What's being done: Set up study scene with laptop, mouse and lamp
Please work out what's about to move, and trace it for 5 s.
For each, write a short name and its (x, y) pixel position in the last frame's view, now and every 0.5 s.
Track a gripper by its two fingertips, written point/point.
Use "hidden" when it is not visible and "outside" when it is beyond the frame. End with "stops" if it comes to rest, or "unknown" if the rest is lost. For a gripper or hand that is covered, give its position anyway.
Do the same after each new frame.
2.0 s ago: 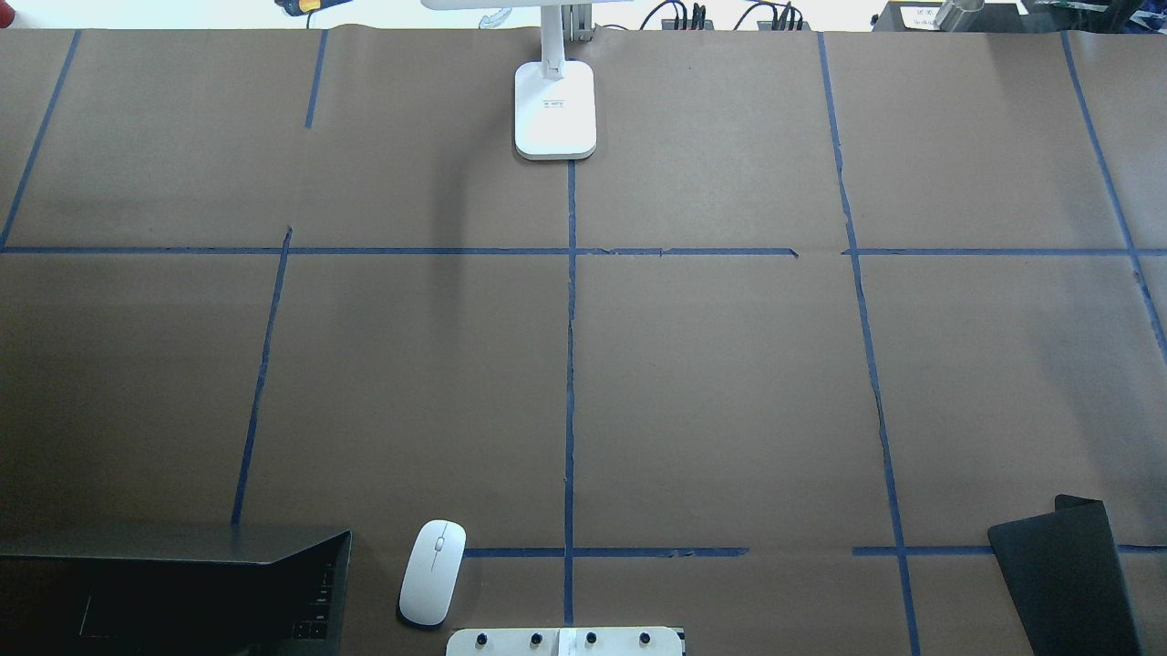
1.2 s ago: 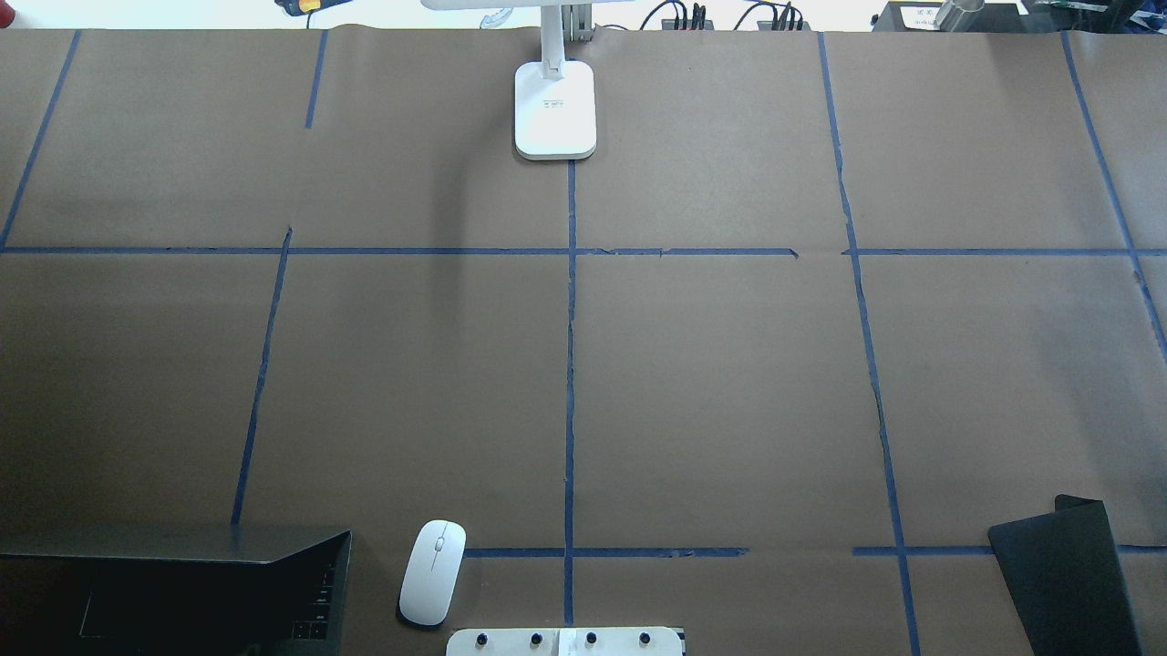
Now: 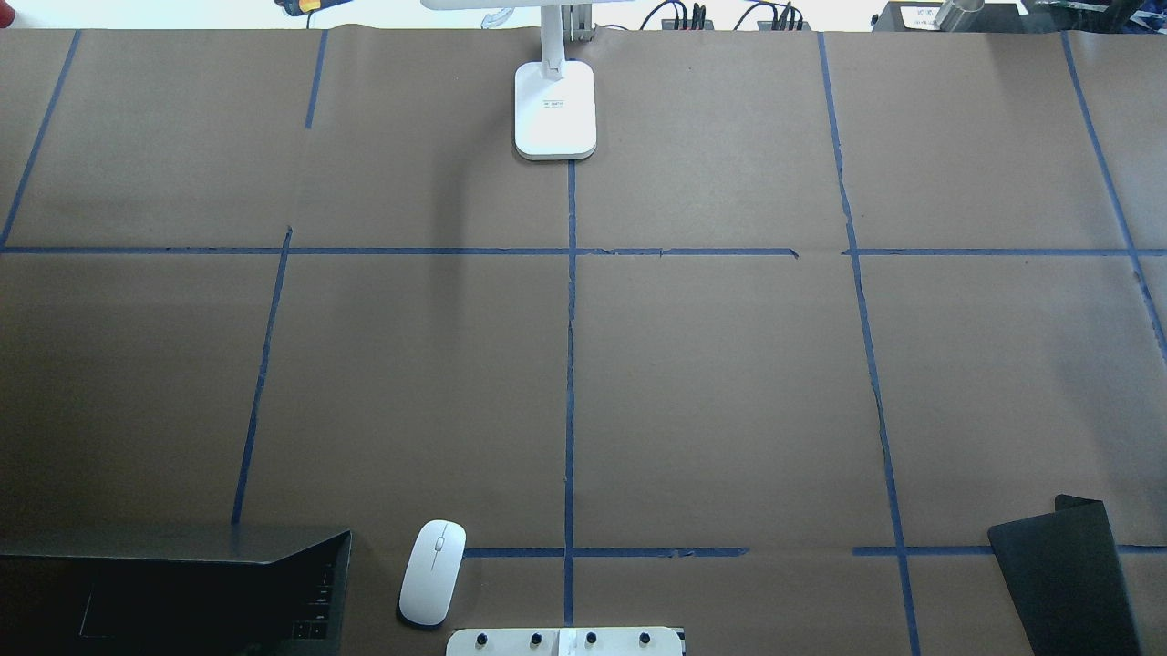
robot's left gripper: outside outside outside outside/(26, 409) outside/(62, 434) (15, 554)/(89, 461) (37, 577)/(103, 482) (62, 617)/(127, 520) (72, 614)/(129, 521) (80, 609)/(131, 521) (97, 601)/(136, 534)

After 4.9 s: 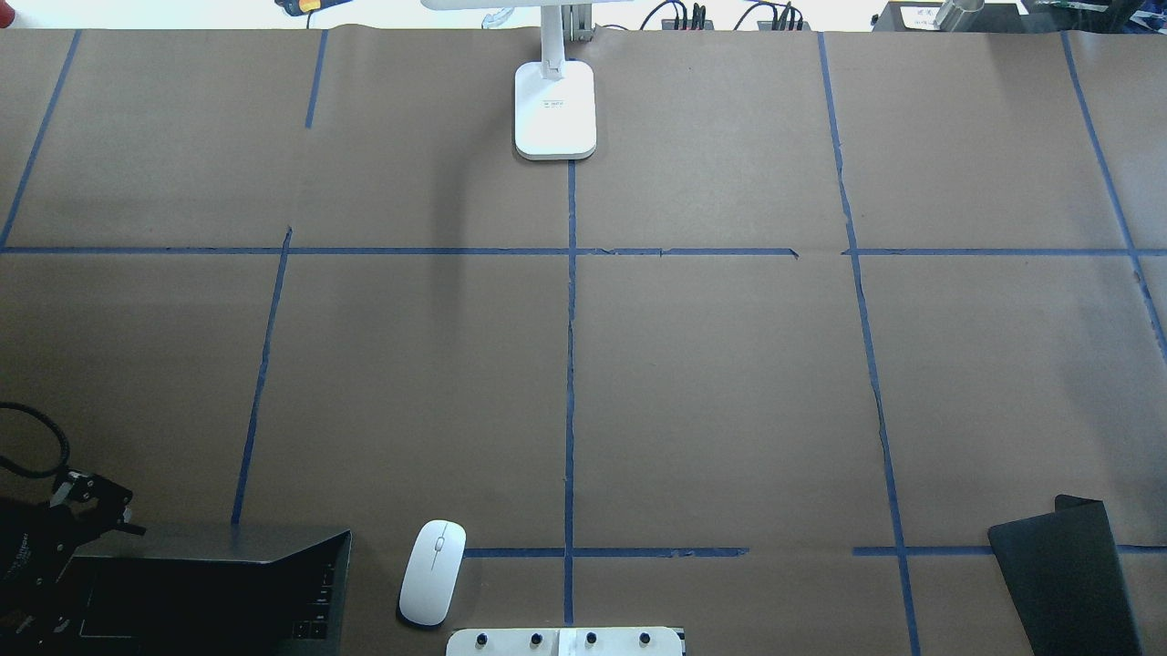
grey open laptop: (168, 601) (171, 609) (189, 580) (231, 499) (313, 404) (404, 329) (474, 288) (509, 264) (519, 257) stops
robot's left gripper: (88, 610)/(135, 529) (122, 567)/(133, 547) (114, 496)/(116, 490) (136, 408)/(137, 403) (264, 305)/(265, 300) (377, 229)/(378, 225) (471, 192)/(472, 187) (513, 170)/(513, 166) (518, 176)/(518, 169) (522, 191)/(521, 148) (515, 195)/(521, 127)

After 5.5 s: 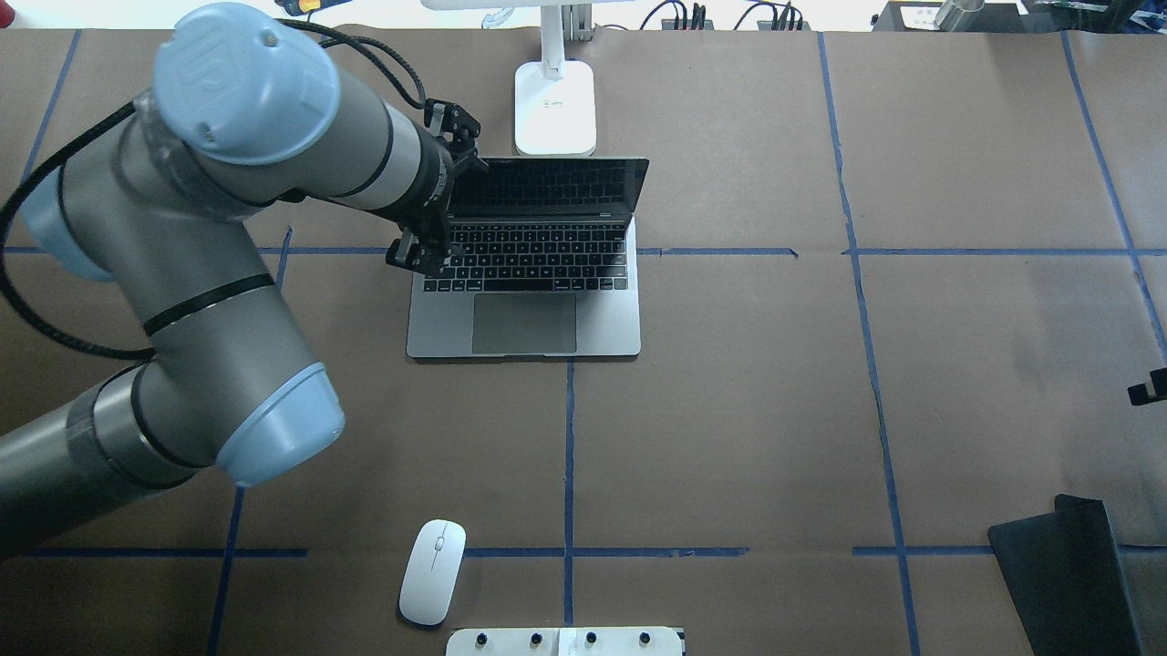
black mouse pad: (1069, 583) (1069, 583) (1069, 583) (1069, 583) (1069, 583) (1056, 582) (1011, 550) (893, 448) (775, 346) (722, 296) (708, 276)
robot's left gripper: (457, 249)/(477, 172) (422, 290)/(454, 209) (419, 315)/(458, 237) (418, 316)/(458, 238) (418, 317)/(458, 238) (419, 317)/(459, 238) (406, 321)/(447, 241) (336, 346)/(388, 271) (306, 379)/(368, 309) (299, 393)/(364, 323) (304, 430)/(377, 368)
robot's right gripper: (1137, 401)/outside (1104, 459)/outside (1085, 506)/(1150, 522) (1073, 533)/(1133, 543) (1074, 538)/(1110, 544) (1079, 537)/(1080, 537) (1016, 501)/(1017, 501) (891, 404)/(892, 404) (794, 296)/(794, 297) (758, 236)/(758, 236) (742, 233)/(756, 238)

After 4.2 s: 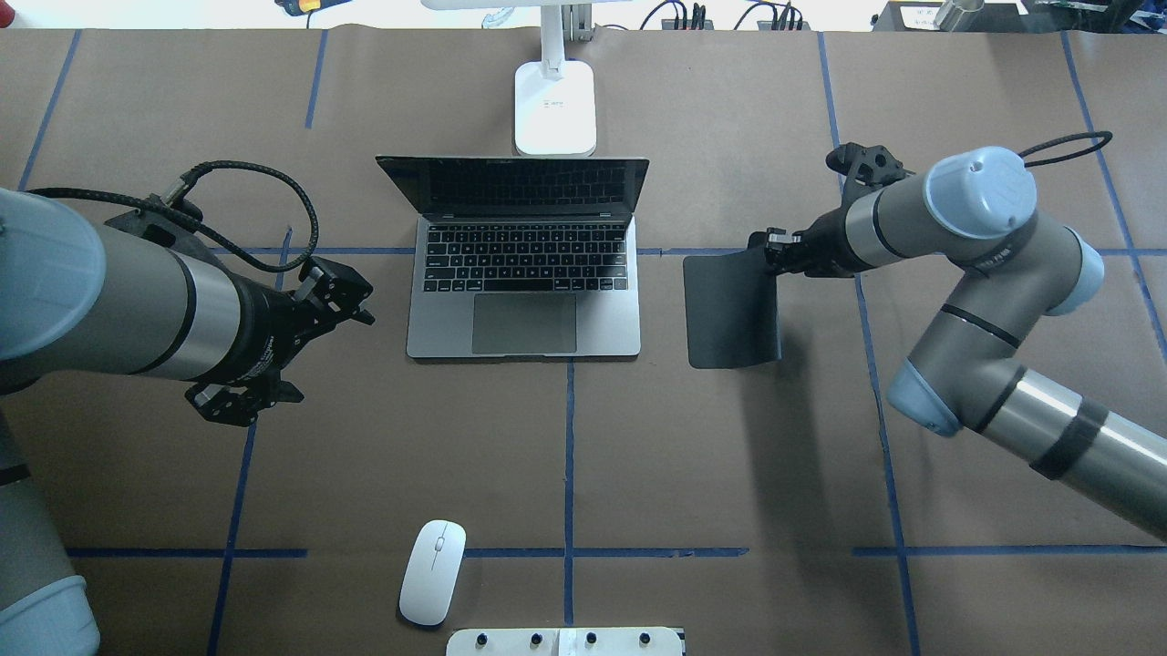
black mouse pad: (731, 308) (717, 288) (708, 275) stops
robot's left gripper: (301, 388)/(365, 318) (301, 398)/(367, 328) (303, 461)/(384, 411) (317, 528)/(406, 515) (356, 545)/(436, 560) (395, 550)/(463, 580) (399, 550)/(466, 581) (397, 549)/(464, 579) (398, 550)/(464, 579) (405, 552)/(468, 578) (418, 559)/(462, 576)
robot's right gripper: (774, 264)/(774, 265) (754, 234)/(755, 234) (734, 228)/(765, 239) (783, 237)/(838, 259) (843, 267)/(899, 290) (903, 277)/(959, 303) stops

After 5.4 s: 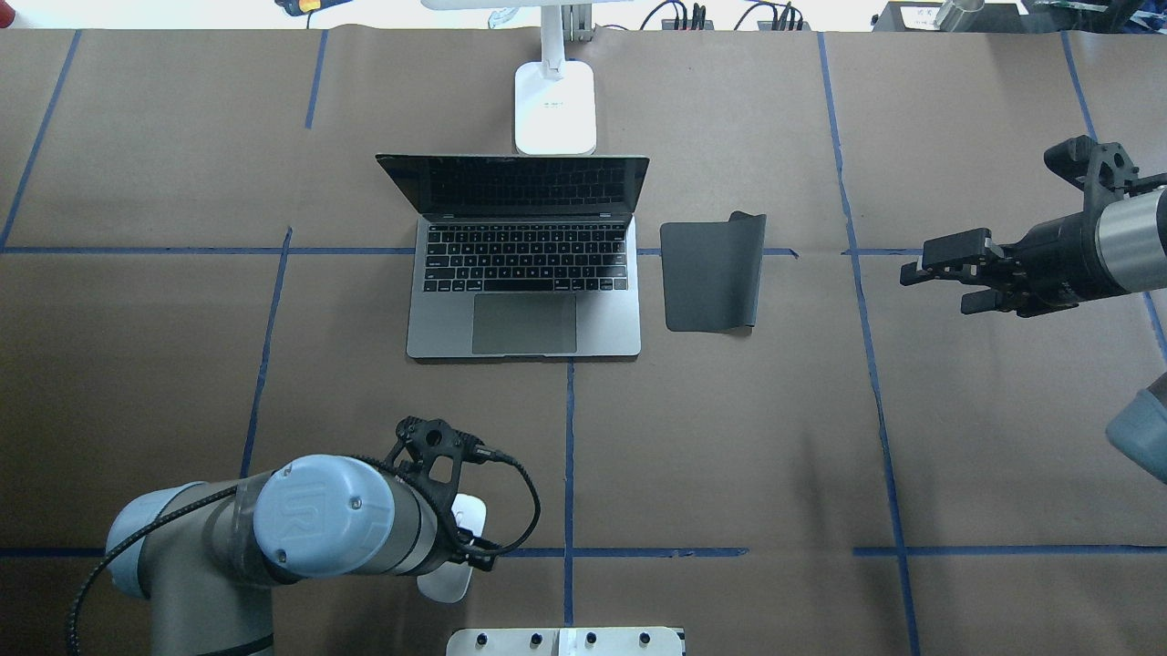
white computer mouse: (452, 548) (525, 470) (614, 382) (684, 315) (703, 290) (722, 265) (725, 266) stops
robot's left gripper: (435, 535)/(481, 551) (506, 458)/(553, 470) (596, 372)/(642, 379) (676, 297)/(722, 299) (700, 267)/(744, 266) (692, 253)/(735, 251) (691, 255)/(733, 253) (710, 264)/(752, 262) (713, 268)/(756, 266) (706, 264)/(757, 261) (698, 252)/(764, 248)
robot's right gripper: (906, 277)/(962, 304) (926, 285)/(982, 313) (962, 291)/(1019, 319) (994, 296)/(1051, 323) (994, 297)/(1051, 325) (988, 296)/(1045, 323) (984, 298)/(1040, 325) stops

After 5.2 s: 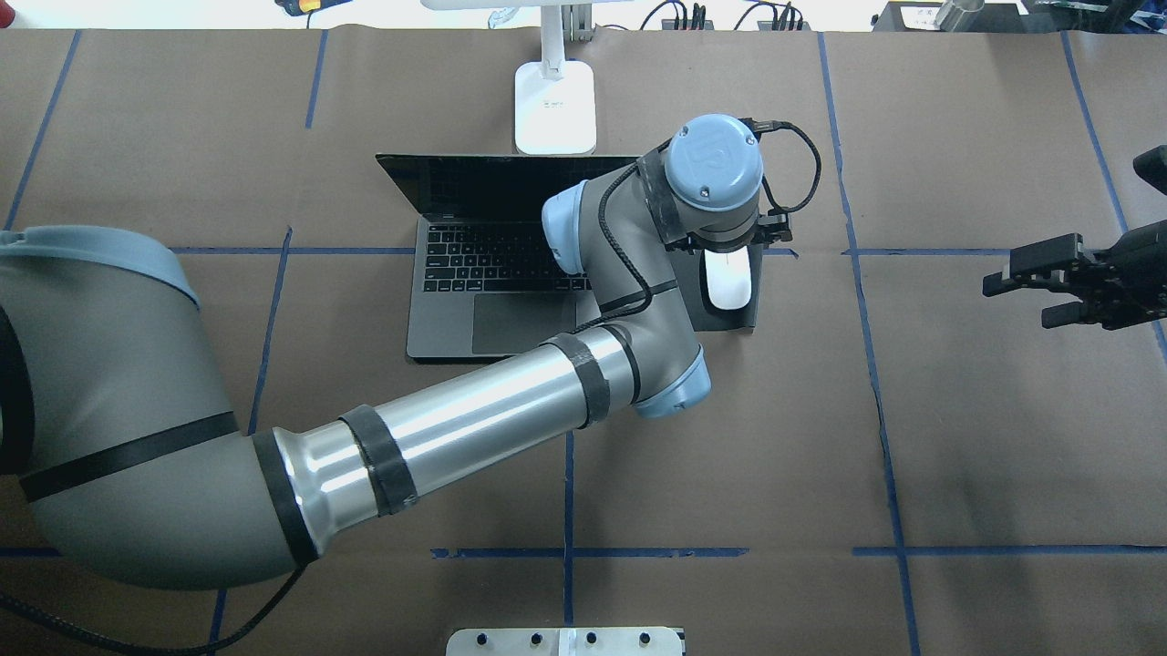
robot's left gripper: (695, 249)/(762, 244) (673, 268)/(743, 263) (614, 283)/(687, 283) (507, 285)/(579, 290) (351, 262)/(422, 272) (155, 208)/(221, 235) outside/(14, 195) outside outside outside outside
robot's right gripper: (986, 289)/(1041, 319) (998, 285)/(1053, 316) (1025, 290)/(1079, 322) (1068, 296)/(1123, 331) (1135, 333)/outside outside outside outside outside outside outside

